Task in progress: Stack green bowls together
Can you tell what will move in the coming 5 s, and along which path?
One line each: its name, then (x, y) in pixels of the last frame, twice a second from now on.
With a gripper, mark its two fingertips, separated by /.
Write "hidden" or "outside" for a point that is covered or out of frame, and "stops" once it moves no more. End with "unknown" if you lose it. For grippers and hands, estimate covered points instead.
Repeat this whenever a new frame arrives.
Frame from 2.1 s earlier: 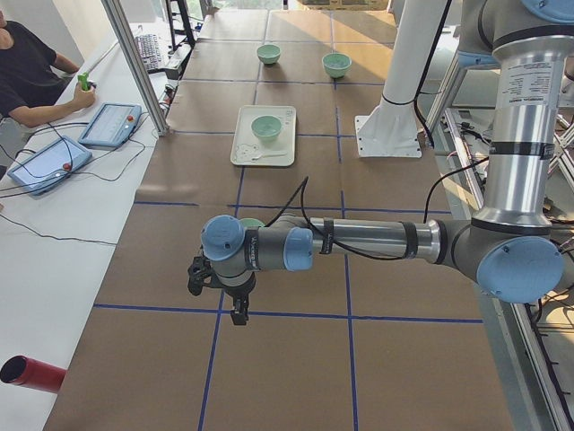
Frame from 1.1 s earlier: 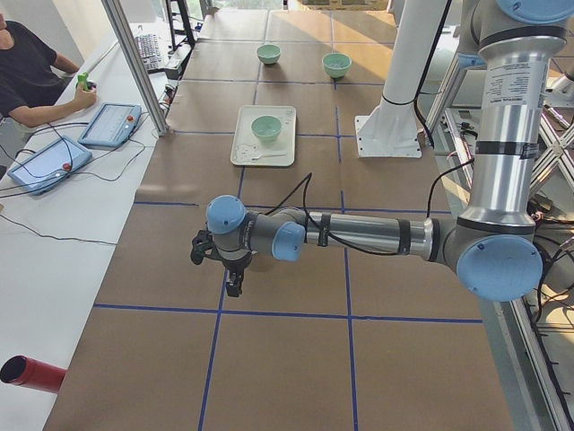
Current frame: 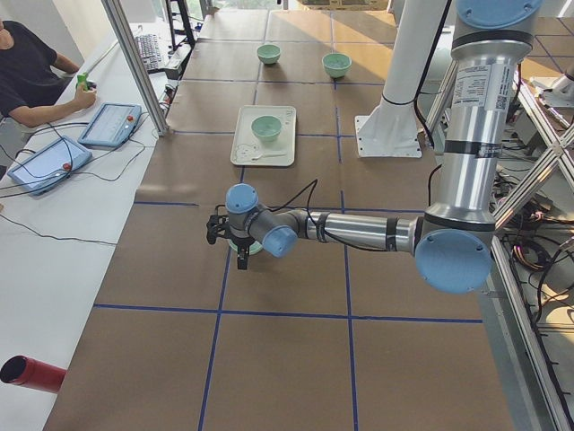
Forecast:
green bowl: (248, 237) (248, 237) (248, 237) (241, 223) (232, 204) (227, 174) (223, 146) (232, 136) (247, 128) (261, 122) (263, 123)
green bowl: (268, 54) (268, 54) (268, 54) (268, 54) (268, 54) (268, 54) (268, 54) (269, 55) (265, 52) (258, 48) (255, 47)
robot's left gripper: (244, 266)/(247, 243) (247, 266)/(249, 245) (250, 260)/(251, 253) (247, 252)/(247, 250) (233, 219)/(233, 218) (224, 184)/(224, 183) (231, 162)/(230, 161) (240, 152)/(240, 151) (255, 138)/(254, 137) (268, 132)/(268, 131) (275, 131)/(274, 130)
robot's right gripper: (280, 7)/(278, 0) (279, 7)/(279, 1) (279, 7)/(278, 1) (275, 11)/(275, 5) (267, 23)/(267, 16) (266, 40)/(266, 33) (271, 50)/(270, 43) (271, 53)/(271, 50) (267, 51)/(267, 51) (259, 46)/(259, 46) (254, 45)/(254, 45)

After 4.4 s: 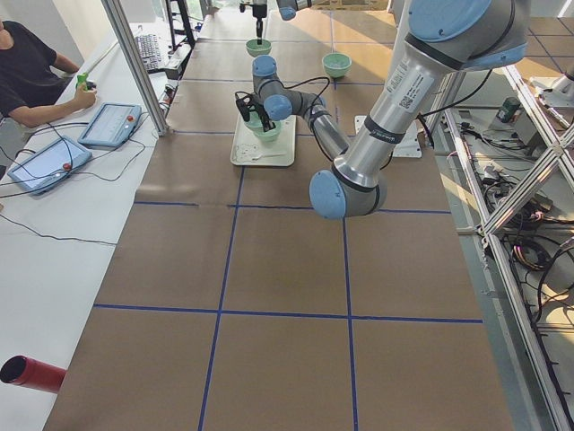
green bowl: (258, 48) (256, 48) (253, 47) (251, 46) (250, 46) (250, 55) (251, 66) (256, 83) (262, 96) (265, 108) (265, 120)
robot's left gripper: (266, 132)/(266, 131) (274, 131)/(274, 130) (274, 130)/(273, 129) (272, 131)/(271, 130) (270, 135)/(264, 119) (258, 136)/(252, 118) (241, 145)/(238, 127) (232, 158)/(232, 139) (221, 174)/(223, 155) (214, 183)/(219, 164) (213, 185)/(218, 165)
robot's right gripper: (261, 46)/(261, 46) (255, 45)/(255, 45) (254, 44)/(254, 44) (254, 44)/(254, 44) (253, 44)/(253, 44) (249, 50)/(250, 50) (251, 65)/(252, 65) (257, 83)/(257, 83) (265, 100)/(265, 100) (264, 108)/(264, 108) (265, 111)/(266, 109)

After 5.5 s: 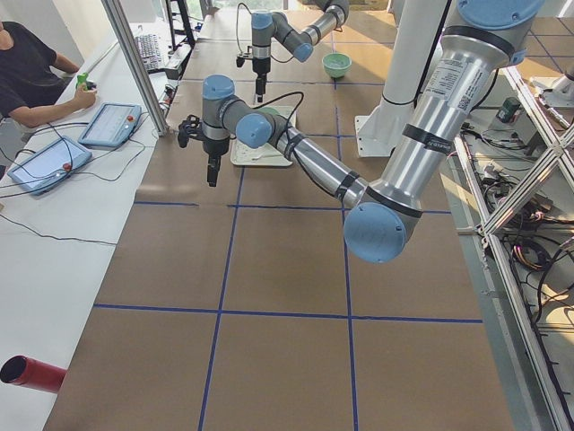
robot's left gripper: (213, 186)/(217, 166) (209, 205)/(216, 183) (209, 255)/(220, 229) (218, 284)/(229, 256) (224, 293)/(233, 264) (233, 301)/(241, 270) (244, 310)/(248, 278) stops
robot's right gripper: (261, 105)/(263, 97) (256, 69)/(258, 62) (262, 40)/(261, 34) (272, 23)/(268, 16) (277, 15)/(274, 7) (280, 14)/(278, 7) (279, 14)/(279, 8) (277, 12)/(277, 6) stops

